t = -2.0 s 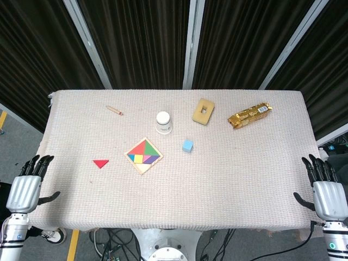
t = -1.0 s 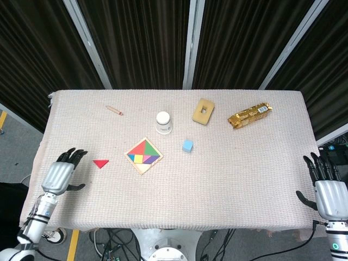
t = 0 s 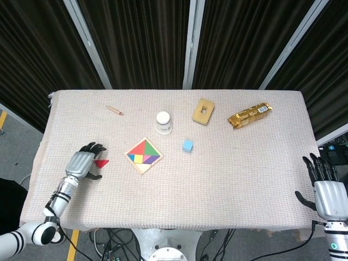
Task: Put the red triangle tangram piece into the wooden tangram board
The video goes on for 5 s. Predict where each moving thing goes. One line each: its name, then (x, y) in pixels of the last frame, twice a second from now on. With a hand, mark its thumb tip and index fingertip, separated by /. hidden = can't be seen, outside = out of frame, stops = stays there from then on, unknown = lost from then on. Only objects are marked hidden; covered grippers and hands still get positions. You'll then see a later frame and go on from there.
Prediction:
red triangle tangram piece: (101, 163) (101, 163) (101, 163) (101, 163) (101, 163) (101, 163) (106, 162) (132, 165) (138, 164) (138, 164) (143, 165)
left hand: (102, 176)/(106, 149) (101, 174)/(105, 149) (101, 171)/(104, 152) (101, 170)/(104, 155) (102, 169)/(104, 157) (102, 169)/(104, 158) (107, 168)/(108, 158) (133, 171)/(135, 160) (139, 170)/(141, 159) (140, 170)/(140, 159) (145, 172)/(145, 161)

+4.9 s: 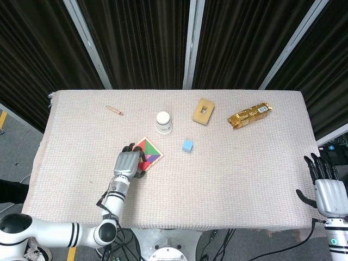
left hand: (145, 172)/(145, 161) (146, 172)/(146, 161) (147, 172)/(147, 162) (147, 171)/(148, 160) (148, 171)/(150, 155) (153, 169)/(156, 147) (154, 167)/(157, 147) (152, 167)/(154, 146) (148, 167)/(148, 146) (148, 167)/(148, 146) (136, 167)/(136, 145)
right hand: (297, 190)/(304, 156) (298, 191)/(306, 157) (298, 191)/(306, 158) (299, 191)/(306, 158) (299, 190)/(306, 157) (302, 190)/(310, 158) (304, 190)/(313, 158) (303, 190)/(312, 158) stops

